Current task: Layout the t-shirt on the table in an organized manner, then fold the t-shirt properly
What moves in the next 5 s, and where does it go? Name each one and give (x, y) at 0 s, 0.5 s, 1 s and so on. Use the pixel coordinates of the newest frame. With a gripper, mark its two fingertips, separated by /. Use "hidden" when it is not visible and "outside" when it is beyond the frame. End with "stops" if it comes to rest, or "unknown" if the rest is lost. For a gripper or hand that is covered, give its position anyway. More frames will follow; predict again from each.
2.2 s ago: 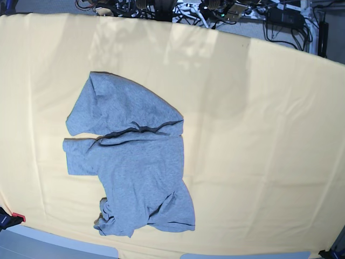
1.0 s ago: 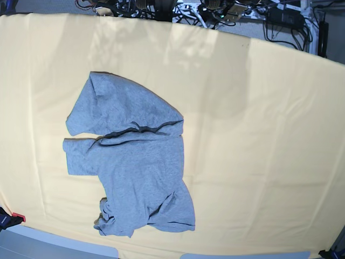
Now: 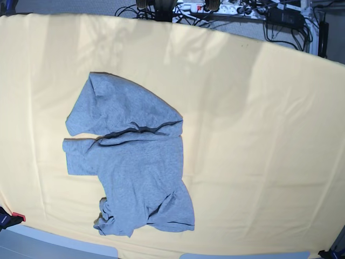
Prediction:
blue-grey t-shirt: (132, 157) (132, 157) (132, 157) (132, 157) (132, 157) (132, 157) (132, 159) (132, 159) (146, 158) (168, 166) (172, 168)
robot's left gripper: outside outside (239, 4)/(239, 3) (239, 44)/(239, 44) (234, 93)/(234, 92) (177, 88)/(177, 87) (151, 105)/(145, 86) (137, 112)/(137, 110) (182, 122)/(182, 120) (233, 171)/(233, 169) (241, 151)/(239, 146)
robot's right gripper: outside outside outside (83, 9)/(83, 9) (74, 56)/(73, 57) (73, 58)/(72, 58) (74, 57)/(73, 58) (74, 57)/(73, 58) (76, 58)/(75, 58) (105, 66)/(104, 66) (136, 91)/(117, 105)

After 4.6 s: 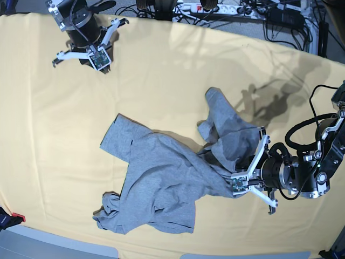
blue-grey t-shirt: (172, 168) (172, 168) (171, 168) (169, 168) (154, 162) (133, 149) (123, 141) (118, 135) (121, 133) (123, 131) (124, 129)
robot's left gripper: (239, 171)/(239, 169) (242, 152)/(239, 140) (243, 148)/(239, 135) (243, 144)/(239, 131) (239, 144)/(235, 131) (217, 145)/(213, 131) (218, 142)/(214, 129) (227, 107)/(227, 106) (231, 103)/(231, 102) (212, 65)/(212, 64) (163, 49)/(164, 48)
robot's right gripper: (110, 71)/(108, 72) (139, 97)/(120, 111) (143, 119)/(129, 132) (123, 142)/(121, 143) (78, 126)/(77, 127) (36, 84)/(35, 85) (24, 64)/(22, 65) (23, 67)/(22, 68) (29, 71)/(27, 71) (28, 75)/(27, 75) (15, 82)/(14, 83)

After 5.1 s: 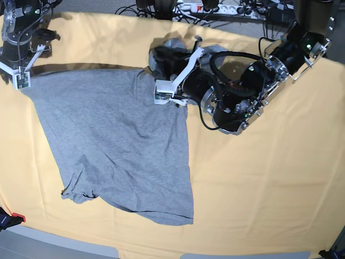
blue-grey t-shirt: (123, 128) (118, 128) (102, 132) (102, 132) (102, 132) (102, 132) (102, 132) (92, 122) (84, 114) stops
robot's left gripper: (159, 53)/(159, 52) (127, 63)/(127, 62) (65, 81)/(65, 79) (78, 116)/(75, 95) (106, 155)/(98, 136) (149, 159)/(141, 142) (151, 159)/(142, 142) (162, 160)/(154, 143) (158, 161)/(151, 143) (165, 163)/(158, 146) (156, 166)/(150, 149)
robot's right gripper: (16, 82)/(10, 83) (18, 85)/outside (35, 85)/(11, 87) (61, 81)/(37, 87) (92, 77)/(70, 90) (99, 86)/(81, 97) (98, 82)/(96, 83) (59, 65)/(58, 66) (75, 23)/(73, 24) stops

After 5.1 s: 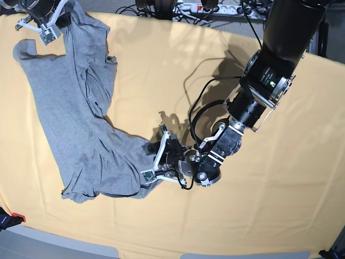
blue-grey t-shirt: (84, 113) (89, 115) (103, 117) (121, 106) (133, 90) (139, 78) stops
robot's left gripper: (156, 160)/(151, 147) (179, 185)/(178, 184) (218, 172)/(218, 172) (257, 135)/(257, 135) (260, 88)/(260, 87) (270, 57)/(270, 56) (255, 103)/(254, 78) (194, 142)/(185, 122) (172, 185)/(156, 175) (173, 171)/(158, 164) (148, 156)/(138, 150)
robot's right gripper: (74, 23)/(72, 24) (65, 29)/(63, 30) (70, 29)/(68, 30) (80, 23)/(78, 24) outside/(88, 1) outside (97, 2)/(83, 15) (93, 15)/(79, 27) (91, 16)/(76, 28) stops

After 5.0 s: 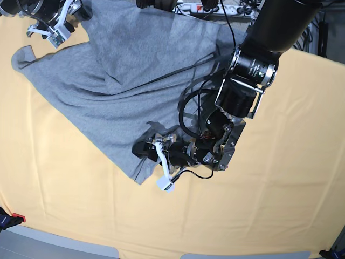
blue-grey t-shirt: (141, 77) (152, 87) (181, 104) (182, 104) (182, 104) (182, 104) (176, 105) (164, 120) (158, 131) (159, 130) (159, 128)
robot's left gripper: (148, 156)/(138, 150) (185, 186)/(184, 186) (256, 190)/(255, 190) (254, 190)/(253, 189) (234, 186)/(234, 185) (234, 179)/(233, 179) (234, 179)/(233, 179) (233, 204)/(232, 203) (237, 238)/(237, 238) (239, 222)/(233, 220) (243, 214)/(228, 208)
robot's right gripper: (91, 19)/(77, 30) (93, 25)/(78, 37) (79, 68)/(62, 79) (81, 102)/(63, 113) (110, 124)/(98, 130) (131, 138)/(121, 141) (128, 151)/(126, 152) (84, 199)/(83, 199) (72, 213)/(70, 213) (74, 200)/(63, 202) (71, 182)/(56, 185)

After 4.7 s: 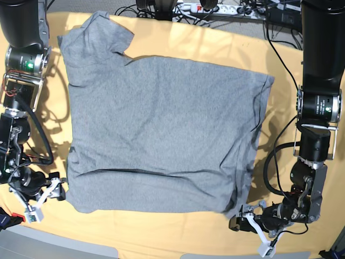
blue-grey t-shirt: (159, 128) (159, 128) (159, 128) (168, 133) (173, 135) (176, 136) stops
robot's left gripper: (250, 227)/(232, 223) (249, 219)/(241, 216) (263, 216)/(262, 216) (261, 216)/(261, 216) (254, 195)/(254, 195) (254, 192)/(254, 192) stops
robot's right gripper: (69, 199)/(52, 202) (68, 162)/(63, 164) (90, 131)/(90, 131) (126, 159)/(126, 159) (191, 159)/(191, 160) (205, 152)/(198, 164) (127, 153)/(118, 159) (126, 141)/(116, 145) (148, 146)/(132, 152) (150, 151)/(133, 157) (159, 146)/(157, 147)

